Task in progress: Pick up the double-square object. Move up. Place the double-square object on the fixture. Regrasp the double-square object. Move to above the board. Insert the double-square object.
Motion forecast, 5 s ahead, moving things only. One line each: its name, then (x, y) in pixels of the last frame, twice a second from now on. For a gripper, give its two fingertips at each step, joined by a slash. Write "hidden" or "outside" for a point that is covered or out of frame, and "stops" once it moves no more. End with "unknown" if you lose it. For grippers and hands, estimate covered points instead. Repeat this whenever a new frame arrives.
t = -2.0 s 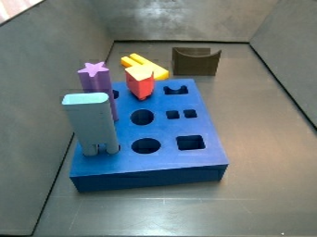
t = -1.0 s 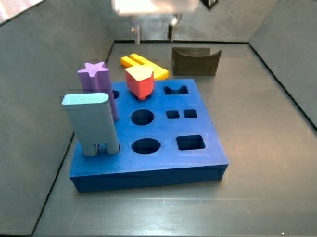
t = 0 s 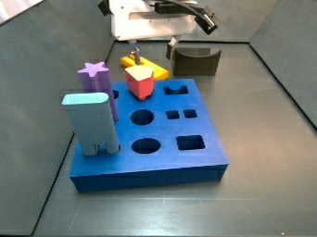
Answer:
yellow double-square peg: (147, 67) (147, 67) (147, 67) (147, 67) (146, 68) (146, 67) (146, 61) (147, 46) (147, 28) (147, 11) (165, 11)
gripper: (168, 61)/(141, 65) (165, 64)/(140, 70) (167, 73)/(142, 80) (163, 74)/(148, 78) (160, 74)/(149, 77) (160, 74)/(149, 77) (161, 68)/(149, 71) (163, 51)/(151, 54) (163, 33)/(151, 36) (164, 11)/(150, 14) (177, 17)/(162, 18)

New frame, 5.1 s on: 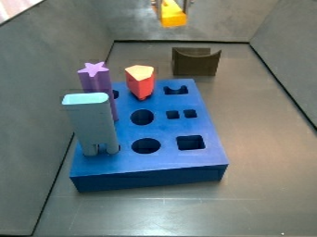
yellow double-square peg: (170, 11) (183, 12) (193, 11) (200, 11) (200, 13) (199, 17) (199, 21) (196, 46) (196, 54) stops
gripper: (181, 18)/(165, 19) (192, 20)/(177, 20) (204, 17)/(189, 18) (212, 12)/(195, 12) (212, 11)/(196, 11) (213, 10)/(196, 10) (211, 15)/(195, 14) (207, 41)/(193, 40) (207, 49)/(192, 48) (216, 49)/(184, 48) (223, 24)/(187, 23)

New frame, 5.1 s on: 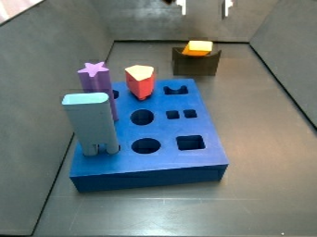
gripper: (224, 18)/(188, 17) outside outside outside outside outside outside outside outside (220, 26)/(186, 26) (216, 48)/(185, 48)

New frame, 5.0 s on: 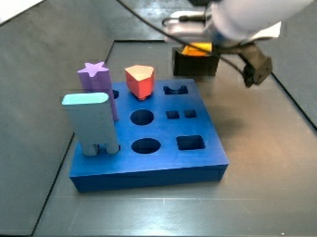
yellow double-square peg: (196, 54) (198, 32) (199, 9) (193, 1) (171, 2) (155, 4) (150, 6) (163, 15) (187, 31) (187, 48) (186, 66)
gripper: (216, 48)/(185, 48) (206, 38)/(192, 38) (207, 10)/(191, 12) outside outside outside outside outside (204, 6)/(177, 4) (211, 48)/(186, 48) (200, 57)/(176, 57)

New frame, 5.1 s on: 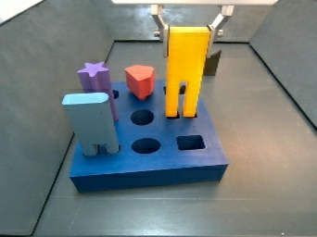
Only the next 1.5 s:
yellow double-square peg: (186, 69) (187, 70) (187, 83) (184, 95)
gripper: (199, 57)/(175, 57) (198, 58)/(175, 59) (198, 73)/(176, 74) (195, 85)/(174, 86)

